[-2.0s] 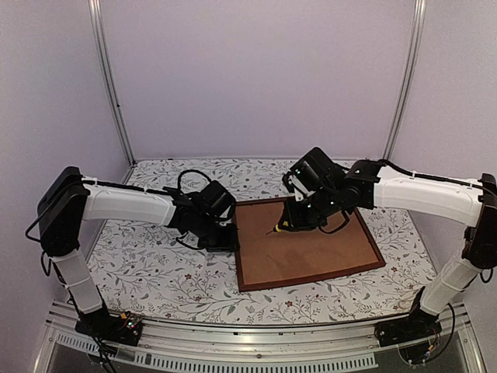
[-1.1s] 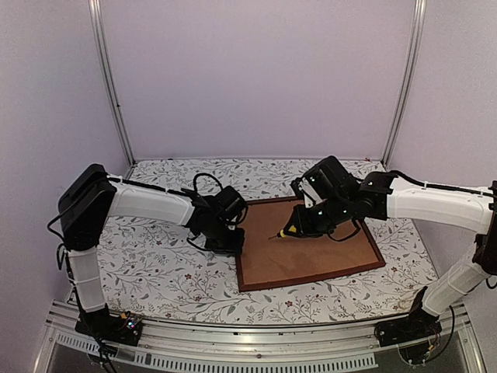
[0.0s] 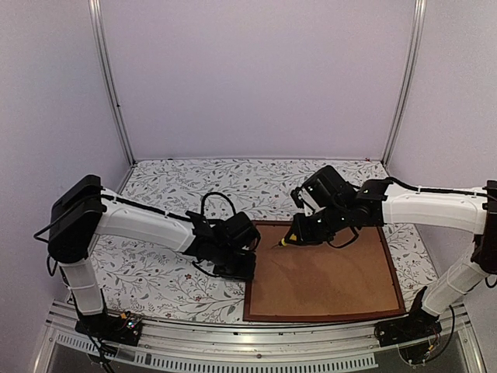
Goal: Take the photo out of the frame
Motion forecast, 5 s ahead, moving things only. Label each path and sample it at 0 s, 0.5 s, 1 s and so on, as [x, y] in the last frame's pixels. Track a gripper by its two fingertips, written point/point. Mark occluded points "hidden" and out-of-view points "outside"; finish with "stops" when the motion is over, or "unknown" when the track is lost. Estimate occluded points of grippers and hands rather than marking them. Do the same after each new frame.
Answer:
brown wooden picture frame: [320, 271] [320, 273] [320, 273] [320, 273] [320, 273] [320, 273] [320, 273] [320, 273] [317, 265] [314, 256] [312, 253]
yellow and black screwdriver: [288, 240] [283, 245] [281, 246] [279, 248] stops
robot's left gripper: [247, 278]/[252, 278] [240, 279]/[251, 280] [234, 264]/[244, 263] [241, 265]/[249, 264] [244, 265]/[249, 264] [244, 265]/[249, 264] [245, 264]/[249, 263] [246, 264]/[249, 264] [245, 263]/[247, 263] [243, 261]/[246, 261] [232, 245]/[245, 243]
robot's right gripper: [287, 239]/[292, 239] [282, 244]/[287, 244] [283, 244]/[287, 244] [280, 247]/[283, 248] [279, 246]/[283, 248] [281, 246]/[284, 247] [281, 246]/[284, 247] [280, 247]/[283, 249] [272, 249]/[276, 250] [274, 248]/[278, 249] [276, 249]/[280, 250]

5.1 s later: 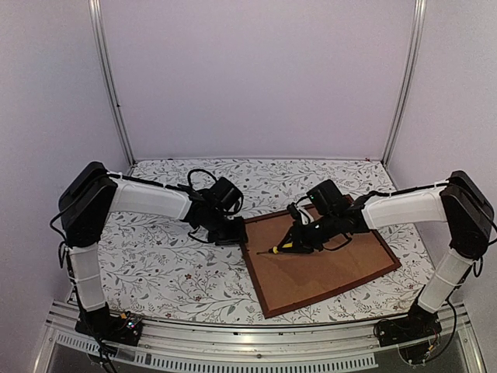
brown wooden picture frame: [312, 253] [314, 256] [315, 266] [320, 274] stops
yellow and black screwdriver: [280, 249] [293, 237] [294, 237] [296, 248] [287, 252] [282, 251] [279, 250] [278, 250] [277, 249] [273, 246] [268, 244]
robot's left gripper: [234, 242]/[246, 240] [239, 239]/[244, 239] [242, 241]/[247, 241] [247, 245]/[252, 246] [246, 244]/[254, 245] [242, 257]/[249, 257] [244, 257]/[249, 257] stops
robot's right gripper: [280, 248]/[284, 249] [292, 237]/[297, 238] [294, 237]/[298, 238] [295, 248]/[299, 249] [287, 252]/[291, 253] [281, 251]/[285, 252] [280, 250]/[283, 251] [279, 251]/[282, 252] [277, 250]/[280, 252] [272, 247]/[276, 249] [266, 245]/[270, 246]

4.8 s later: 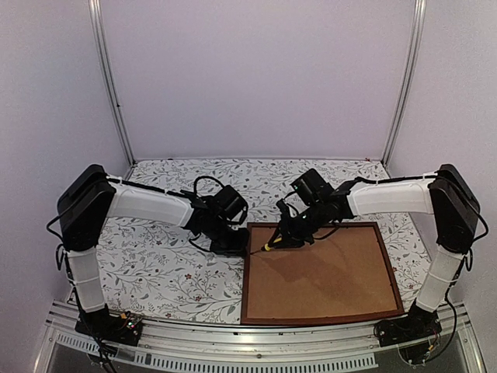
yellow and black screwdriver: [270, 245] [265, 244] [266, 246] [263, 245] [259, 245] [256, 246] [254, 247] [254, 248] [252, 251] [249, 253] [270, 242]
robot's left gripper: [246, 255]/[246, 255] [246, 256]/[246, 256] [246, 256]/[246, 256] [246, 256]/[246, 256] [246, 256]/[246, 256] [245, 255]/[245, 255] [245, 255]/[245, 255] [243, 256]/[243, 256] [239, 259]/[239, 259] [230, 259]/[232, 259] [234, 226]/[242, 228]
robot's right gripper: [269, 246]/[273, 247] [262, 245]/[267, 246] [264, 247]/[268, 249] [261, 247]/[266, 249] [251, 249]/[257, 250] [248, 250]/[254, 251] [247, 251]/[254, 251] [250, 252]/[256, 252] [249, 256]/[255, 255] [245, 257]/[251, 256] [272, 242]/[278, 242]

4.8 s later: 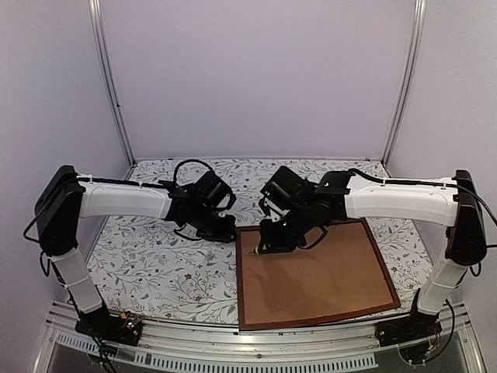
brown wooden picture frame: [311, 274] [311, 274] [311, 274] [311, 274] [314, 268] [305, 240] [301, 237] [301, 238] [302, 239] stops
yellow and black screwdriver: [261, 249] [288, 227] [301, 220] [301, 220] [301, 219] [299, 218] [294, 223] [292, 230] [293, 236] [294, 240] [298, 249]
robot's left gripper: [230, 238]/[236, 238] [238, 227]/[249, 231] [241, 223]/[252, 230] [242, 225]/[251, 233] [242, 227]/[248, 232] [228, 233]/[234, 235] [231, 260]/[236, 261] [239, 281]/[252, 283] [230, 263]/[244, 264] [241, 245]/[252, 245] [247, 248]/[252, 248]
robot's right gripper: [261, 250]/[266, 250] [289, 226]/[295, 226] [300, 221]/[305, 222] [300, 220]/[305, 221] [298, 220]/[304, 221] [297, 218]/[302, 219] [291, 224]/[296, 224] [291, 231]/[296, 232] [291, 237]/[296, 238] [293, 241]/[297, 242] [296, 250]/[301, 250]

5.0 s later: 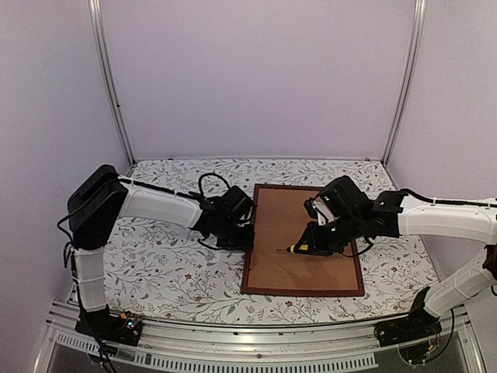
brown wooden picture frame: [304, 242] [306, 255] [307, 262] [307, 263] [309, 262] [312, 261] [312, 261] [313, 260] stops
yellow and black screwdriver: [298, 249] [299, 259] [300, 264] [300, 265] [301, 266] [303, 269] [299, 284] [294, 289] stops
robot's left gripper: [247, 248]/[252, 248] [250, 263]/[255, 263] [247, 269]/[253, 269] [241, 273]/[255, 274] [245, 296]/[259, 299] [255, 298]/[265, 300] [254, 291]/[261, 292] [257, 295]/[260, 296] [260, 294]/[262, 295] stops
robot's right gripper: [296, 250]/[301, 250] [298, 262]/[303, 263] [298, 266]/[303, 266] [298, 266]/[303, 267] [299, 266]/[303, 266] [302, 270]/[306, 271] [299, 287]/[303, 288] [294, 291]/[297, 292] [293, 291]/[297, 291] [299, 290]/[303, 291] [298, 290]/[302, 291]

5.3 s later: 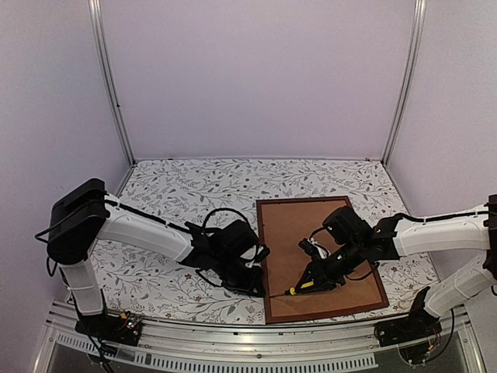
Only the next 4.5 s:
yellow and black screwdriver: [297, 289] [296, 289] [296, 289] [295, 288] [292, 287] [287, 287] [279, 289] [271, 291] hidden hidden
robot's right gripper: [297, 291]/[300, 292] [296, 291]/[300, 292] [296, 291]/[300, 292] [295, 290]/[299, 291] [291, 290]/[296, 291] [285, 291]/[290, 292] [274, 297]/[281, 296] [268, 302]/[275, 300] [265, 302]/[271, 300] [269, 301]/[276, 299]

